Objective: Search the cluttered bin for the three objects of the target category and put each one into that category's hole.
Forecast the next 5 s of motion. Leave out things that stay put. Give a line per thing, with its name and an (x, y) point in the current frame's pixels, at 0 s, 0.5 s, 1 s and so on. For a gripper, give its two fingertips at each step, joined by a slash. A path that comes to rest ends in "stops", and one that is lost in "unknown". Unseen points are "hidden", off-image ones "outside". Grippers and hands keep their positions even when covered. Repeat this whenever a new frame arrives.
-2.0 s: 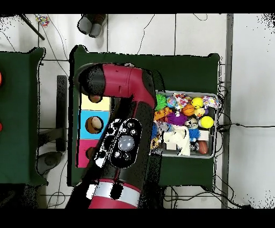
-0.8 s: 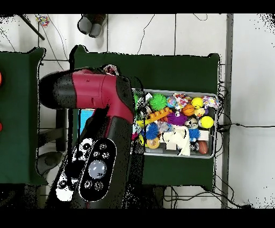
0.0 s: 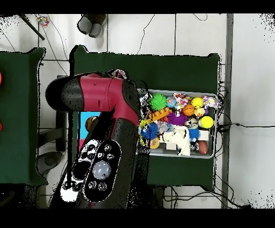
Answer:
crumpled multicolored paper ball: (119, 76) (123, 80) (117, 86) (101, 94) (97, 95) (99, 96) (105, 97) (106, 96) (103, 94) (95, 87) hidden
gripper: (117, 77)/(117, 77) (121, 80)/(121, 80) (114, 87)/(114, 87) (99, 95)/(99, 95) (95, 96)/(95, 96) (99, 97)/(99, 97) (106, 97)/(106, 97) (108, 97)/(108, 97) (103, 96)/(103, 96) (94, 88)/(94, 88) (90, 83)/(90, 83)

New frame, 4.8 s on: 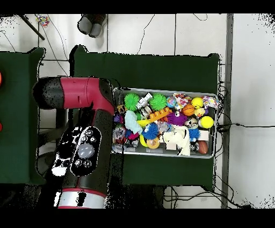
crumpled multicolored paper ball: hidden hidden hidden hidden hidden (95, 96) (97, 96) (103, 97) (103, 97) stops
gripper: (92, 84)/(92, 84) (88, 84)/(88, 84) (84, 86)/(84, 86) (88, 87)/(88, 87) (94, 92)/(94, 92) (95, 97)/(95, 97) (97, 98)/(97, 98) (105, 98)/(105, 98) stops

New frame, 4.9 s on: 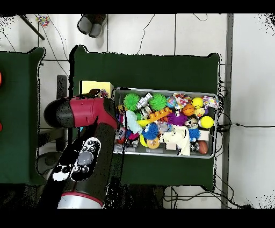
crumpled multicolored paper ball: (101, 96) (100, 97) (97, 99) (97, 98) (99, 96) (96, 93) (93, 94) (94, 95) hidden hidden hidden
gripper: (103, 96)/(103, 96) (102, 97)/(102, 97) (97, 100)/(97, 100) (98, 100)/(98, 100) (102, 97)/(102, 97) (98, 94)/(98, 94) (94, 95)/(94, 95) (97, 93)/(97, 93) (103, 90)/(103, 90) stops

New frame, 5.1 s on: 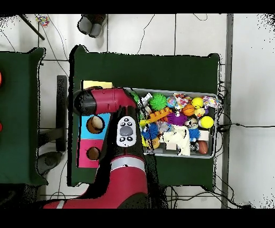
gripper: (100, 92)/(103, 91) (97, 94)/(103, 93) (96, 94)/(103, 94) (94, 96)/(101, 95) (93, 96)/(101, 96) (93, 97)/(101, 96) (93, 97)/(101, 96) (96, 96)/(97, 96) (97, 96)/(97, 96) (96, 99)/(96, 99) (92, 95)/(92, 95)

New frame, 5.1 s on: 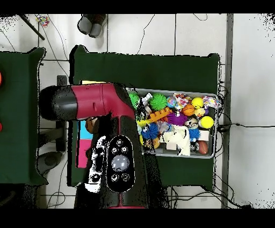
gripper: (93, 96)/(93, 96) (92, 86)/(92, 86) (109, 82)/(109, 82) (136, 86)/(136, 86) (135, 102)/(135, 102) (130, 120)/(130, 120) (130, 138)/(130, 138) (128, 149)/(128, 149) (129, 154)/(129, 154) (136, 153)/(136, 153) (146, 146)/(146, 146)

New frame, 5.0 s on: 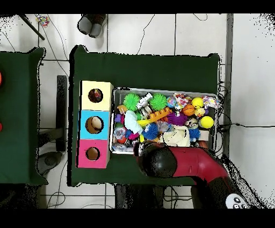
gripper: (147, 145)/(147, 145) (150, 129)/(150, 129) (146, 108)/(146, 108) (137, 91)/(137, 91) (122, 74)/(132, 74) (131, 66)/(141, 67) (157, 67)/(167, 69) (157, 78)/(167, 79) (149, 94)/(159, 95) (148, 103)/(156, 104) (146, 104)/(154, 105)

